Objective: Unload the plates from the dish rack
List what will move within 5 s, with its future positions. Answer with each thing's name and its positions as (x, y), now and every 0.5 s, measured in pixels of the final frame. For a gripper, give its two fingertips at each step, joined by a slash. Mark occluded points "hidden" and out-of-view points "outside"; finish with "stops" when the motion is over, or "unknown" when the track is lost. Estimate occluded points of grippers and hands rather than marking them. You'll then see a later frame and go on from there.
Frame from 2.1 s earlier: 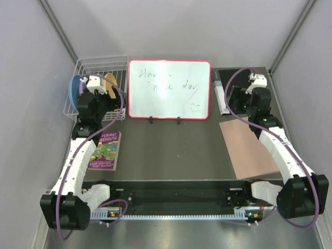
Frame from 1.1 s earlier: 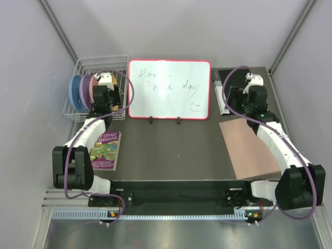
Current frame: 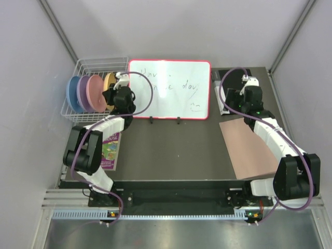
yellow plate: (110, 91) (114, 83) (151, 89) (172, 115) (181, 123) (190, 145) (188, 152) stops
robot's left gripper: (104, 92)/(105, 92) (103, 82)/(104, 82) (134, 96)/(134, 96) (153, 115)/(154, 115) (145, 117)/(160, 115) (118, 109)/(137, 106) (106, 108)/(125, 103) (80, 100)/(98, 92) (81, 99)/(94, 94) (86, 98)/(86, 98) (89, 98)/(89, 98)
robot's right gripper: (225, 104)/(243, 105) (223, 105)/(241, 106) (203, 113)/(217, 111) (188, 118)/(199, 116) (201, 121)/(201, 121) (207, 147)/(207, 147) (201, 151)/(208, 151) (208, 137)/(223, 136) stops

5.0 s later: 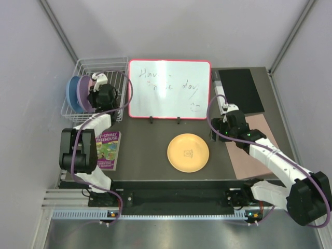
pink plate: (96, 93) (99, 86) (127, 90) (172, 111) (183, 118) (192, 132) (194, 147) (191, 152) stops
robot's left gripper: (89, 97)/(89, 97) (91, 95)/(91, 95) (108, 87)/(109, 87) (152, 113)/(153, 113) (163, 123)/(163, 123) (140, 115)/(158, 114) (117, 108)/(138, 106) (107, 109)/(127, 105) (83, 107)/(101, 99) (72, 92)/(88, 85) (73, 94)/(86, 88)
robot's right gripper: (210, 135)/(225, 134) (210, 134)/(226, 133) (206, 133)/(222, 131) (195, 121)/(209, 119) (198, 120)/(198, 120) (211, 129)/(212, 129) (211, 147)/(212, 147) (205, 152)/(211, 151) (210, 137)/(223, 137) (209, 135)/(222, 134) (207, 137)/(217, 136)

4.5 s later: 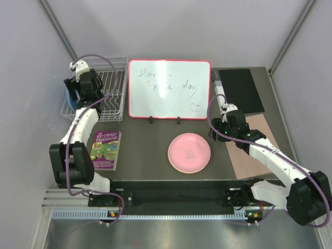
purple plate: hidden hidden hidden hidden (85, 92) (90, 82) (131, 89) (165, 102) (178, 113) (190, 123) (193, 138)
robot's left gripper: (72, 90)/(88, 83) (73, 94)/(86, 89) (74, 95)/(80, 92) (76, 98)/(76, 98) (78, 97)/(78, 97) (81, 90)/(81, 90) (113, 87)/(113, 87) (151, 111)/(151, 111) (165, 121)/(165, 121) (152, 118)/(169, 119) (124, 112)/(144, 110)
robot's right gripper: (209, 135)/(221, 134) (207, 137)/(217, 136) (207, 136)/(217, 136) (207, 136)/(217, 136) (208, 135)/(218, 135) (208, 135)/(220, 134) (204, 129)/(218, 128) (200, 119)/(213, 118) (199, 120)/(209, 118) (209, 124)/(209, 124) (211, 141)/(212, 141)

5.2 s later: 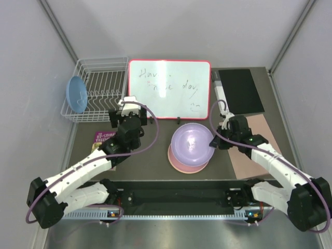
purple plate: (193, 144) (189, 152) stops
blue plate: (77, 94) (77, 94) (77, 94) hidden hidden (77, 94) (76, 93) (73, 86) (85, 79) (134, 95) (171, 123)
robot's left gripper: (118, 112)/(138, 110) (114, 112)/(133, 110) (96, 108)/(115, 103) (68, 104)/(85, 96) (61, 95)/(78, 88) (67, 100)/(76, 96) (69, 102)/(70, 101) (67, 102)/(69, 102) (68, 91)/(70, 90) (128, 109)/(129, 108) (156, 128)/(157, 128)
robot's right gripper: (211, 144)/(211, 144) (208, 147)/(212, 147) (211, 139)/(224, 138) (208, 133)/(222, 132) (205, 134)/(219, 134) (204, 136)/(217, 136) (204, 137)/(217, 136) (204, 137)/(217, 136) (206, 134)/(222, 133) (205, 131)/(220, 130) (201, 129)/(215, 128)

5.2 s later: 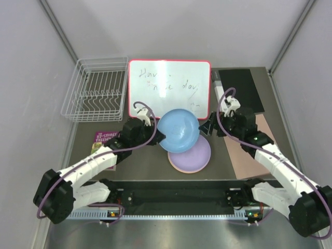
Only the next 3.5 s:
blue plate: (178, 131) (183, 131) (187, 133) (191, 137) (192, 146) (189, 150) stops
robot's left gripper: (163, 136)/(165, 136) (169, 137)/(170, 137) (165, 135)/(172, 135) (139, 124)/(156, 125) (126, 126)/(144, 125) (123, 128)/(141, 127) (128, 130)/(146, 132) (135, 126)/(152, 129)
robot's right gripper: (200, 127)/(213, 126) (198, 126)/(208, 126) (202, 128)/(202, 128) (209, 139)/(209, 139) (208, 144)/(210, 144) (206, 143)/(218, 143) (230, 125)/(248, 128) (240, 125)/(258, 132)

